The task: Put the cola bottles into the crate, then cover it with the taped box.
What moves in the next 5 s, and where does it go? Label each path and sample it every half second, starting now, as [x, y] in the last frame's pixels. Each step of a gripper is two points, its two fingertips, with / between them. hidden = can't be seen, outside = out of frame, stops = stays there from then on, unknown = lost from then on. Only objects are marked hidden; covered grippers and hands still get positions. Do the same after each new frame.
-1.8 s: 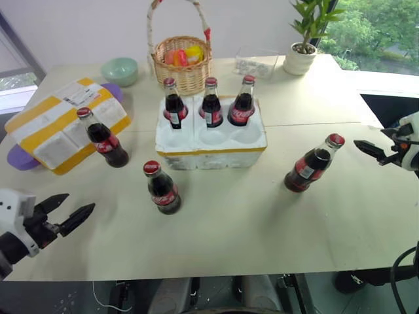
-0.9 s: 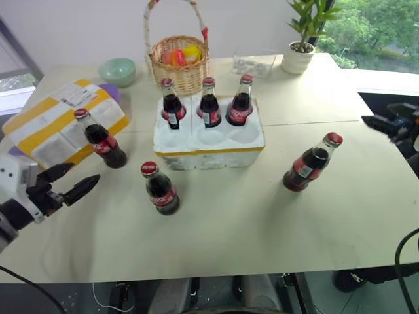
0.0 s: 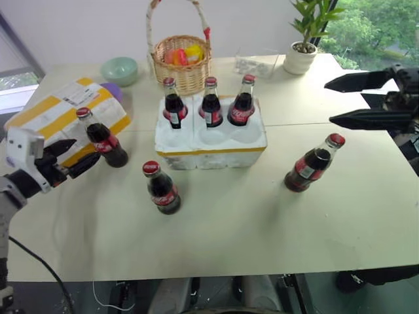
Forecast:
glass cola bottle: [103, 139] [103, 139] [103, 139] [109, 93] [140, 88] [167, 104] [173, 113] [173, 121] [174, 128] stops
left gripper: [77, 140]/[101, 153] [91, 133]/[114, 145] [100, 139]/[122, 150] [114, 101]/[133, 115] [144, 95]/[159, 112] [169, 109]/[179, 127] [164, 115]/[173, 136] [141, 120]/[149, 145] [121, 126]/[127, 158] [118, 138]/[122, 172] [122, 138]/[125, 171]
right gripper: [324, 86]/[329, 119] [323, 88]/[325, 120] [321, 88]/[322, 119] [319, 91]/[318, 122] [318, 93]/[315, 122] [319, 93]/[313, 121] [318, 93]/[311, 120] [315, 91]/[309, 119] [308, 83]/[303, 113] [248, 94]/[244, 129] [213, 130]/[209, 163]

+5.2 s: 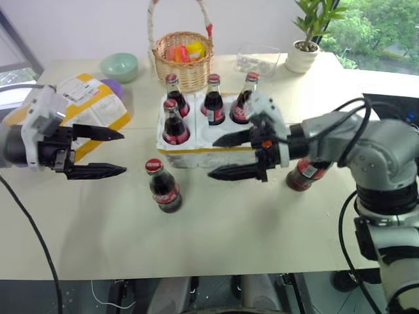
glass cola bottle: [162, 188] [162, 188] [162, 188] [162, 188] [164, 187] [177, 164] [205, 108] [214, 103] [211, 109] [213, 126] [213, 126]
left gripper: [125, 137]/[127, 169] [123, 140]/[124, 173] [120, 145]/[120, 176] [119, 146]/[118, 177] [119, 143]/[118, 175] [123, 139]/[123, 170] [132, 133]/[131, 165] [134, 132]/[134, 164] [137, 131]/[136, 163] [144, 121]/[144, 153] [164, 114]/[162, 147]
right gripper: [212, 144]/[208, 175] [196, 162]/[191, 194] [179, 170]/[171, 202] [169, 172]/[160, 205] [165, 174]/[157, 202] [176, 156]/[168, 178] [204, 106]/[193, 127] [213, 102]/[202, 119] [211, 109]/[200, 124] [218, 118]/[200, 136] [229, 132]/[211, 148]

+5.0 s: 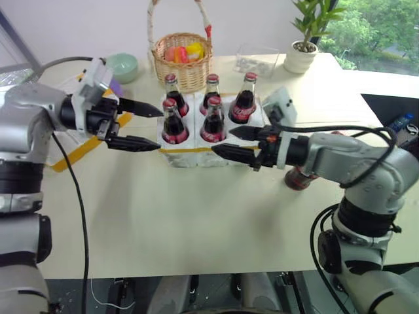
glass cola bottle: [313, 165] [313, 165] [313, 165] [313, 165] [315, 164] [322, 129] [310, 92] [261, 121] [247, 128] stops
left gripper: [164, 114]/[162, 147] [170, 113]/[167, 145] [172, 114]/[168, 147] [172, 119]/[168, 152] [174, 119]/[168, 152] [172, 118]/[167, 152] [167, 118]/[163, 152] [162, 116]/[159, 150] [131, 118]/[138, 150] [52, 115]/[82, 144] outside
right gripper: [229, 132]/[211, 148] [305, 187]/[283, 201] [345, 181]/[316, 190] [336, 164]/[307, 171] [319, 162]/[296, 169] [315, 129]/[293, 135] [303, 94]/[277, 103] [262, 115]/[238, 130] [267, 111]/[249, 129] [301, 87]/[284, 108] [298, 83]/[283, 106]

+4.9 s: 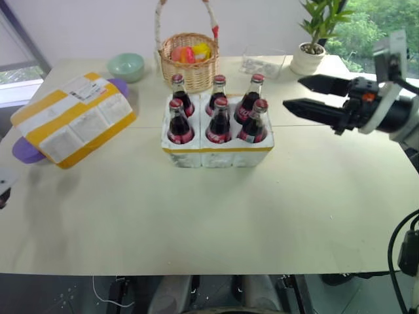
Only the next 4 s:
white foam box with yellow tape: [67, 125] [67, 125] [70, 120] [66, 70] [186, 42] [214, 71] [214, 100] [214, 105] [214, 105]
left gripper: outside [20, 144]/[31, 152] [24, 141]/[28, 150] [5, 90]/[10, 100] [95, 37]/[99, 48] [132, 60]/[136, 70] [138, 88]/[148, 110] [114, 114]/[123, 143] [96, 132]/[101, 164]
right gripper: [297, 80]/[282, 102] [301, 96]/[289, 123] [306, 96]/[294, 126] [314, 107]/[302, 135] [319, 108]/[306, 134] [327, 106]/[312, 131] [329, 106]/[313, 131] [328, 109]/[313, 133] [325, 117]/[313, 141]

